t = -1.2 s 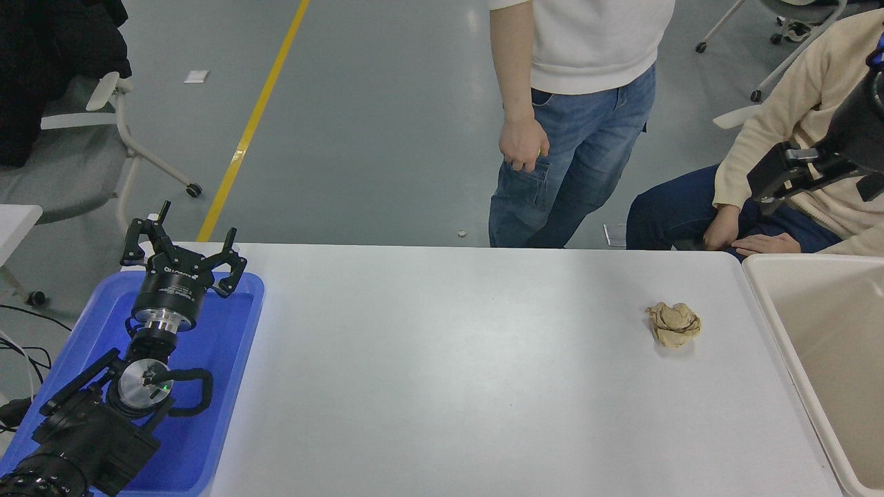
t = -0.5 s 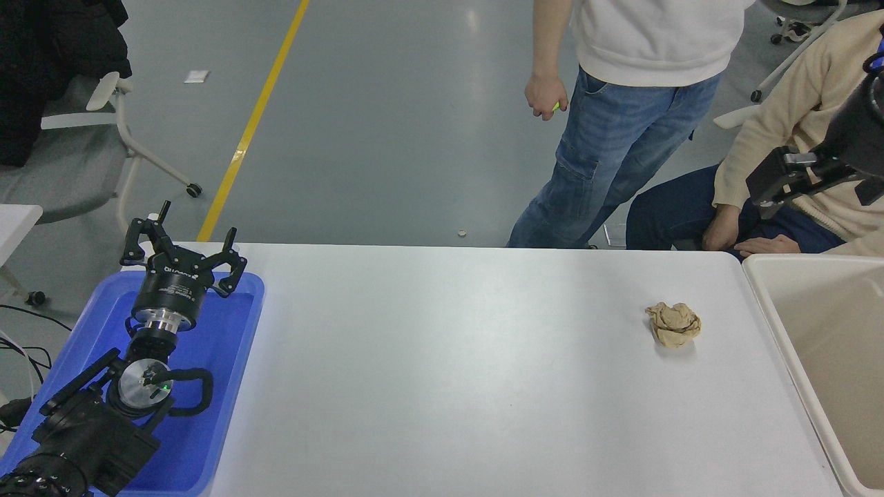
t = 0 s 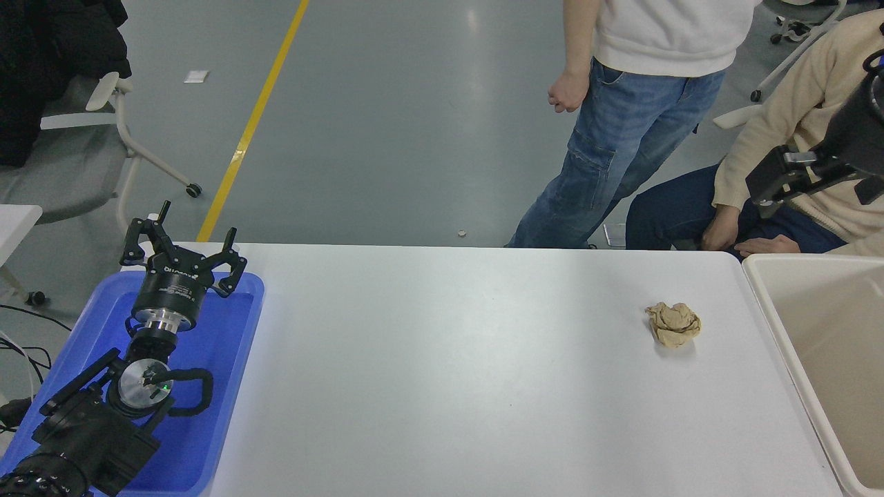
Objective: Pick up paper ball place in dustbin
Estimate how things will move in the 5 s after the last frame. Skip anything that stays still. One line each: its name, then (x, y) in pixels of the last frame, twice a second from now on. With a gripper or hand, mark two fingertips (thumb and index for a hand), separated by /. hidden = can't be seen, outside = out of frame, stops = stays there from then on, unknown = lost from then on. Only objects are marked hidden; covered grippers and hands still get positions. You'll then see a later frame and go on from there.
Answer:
crumpled brown paper ball: (674, 324) (674, 324) (674, 324) (674, 324) (674, 324) (674, 324) (674, 325) (674, 328) (672, 332) (680, 329) (690, 314)
robot's right gripper: (768, 210)/(861, 200) (759, 211)/(851, 203) (716, 248)/(797, 244) (677, 294)/(743, 296) (660, 308)/(719, 312) (659, 310)/(713, 320) (666, 313)/(718, 328) (681, 330)/(686, 332) (675, 340)/(675, 340) (690, 326)/(690, 326) (701, 325)/(701, 325)

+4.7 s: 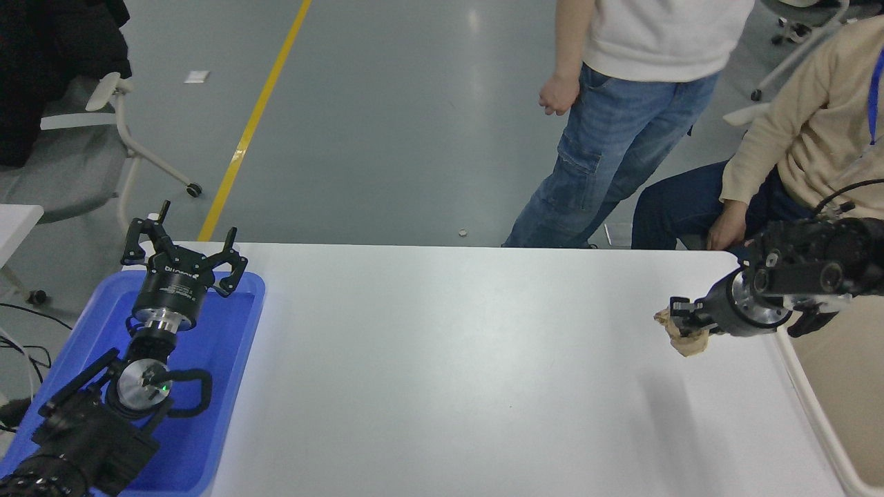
crumpled brown paper ball: (684, 331) (695, 303) (724, 256) (791, 233) (865, 242) hidden hidden hidden hidden hidden hidden
standing person's hand: (570, 109)/(559, 115) (572, 110)/(561, 116) (568, 110)/(557, 116) (567, 112)/(556, 117) (568, 114)/(557, 119) (568, 114)/(556, 120) (566, 114)/(555, 120) (568, 111)/(555, 118) (561, 120)/(549, 125) (565, 94)/(554, 100) (530, 59)/(519, 64)
seated person's left hand (as seen in image): (736, 242)/(720, 250) (736, 243)/(720, 251) (736, 243)/(720, 251) (736, 242)/(719, 251) (735, 242)/(719, 250) (722, 225)/(701, 227) (704, 197)/(673, 185) (714, 192)/(679, 174) (721, 191)/(686, 171) (722, 180)/(690, 162) (714, 165)/(686, 147)
seated person's right hand (as seen in image): outside outside outside (763, 237)/(744, 244) (762, 236)/(743, 243) (754, 226)/(736, 236) (747, 205)/(732, 218) (771, 173)/(759, 183) (834, 150)/(839, 135) (838, 143)/(852, 146) (818, 131)/(808, 126)
robot's right gripper: (694, 329)/(694, 329) (709, 302)/(709, 302) (726, 231)/(726, 231) (803, 236)/(803, 236) outside outside outside outside outside outside (852, 255)/(858, 310)

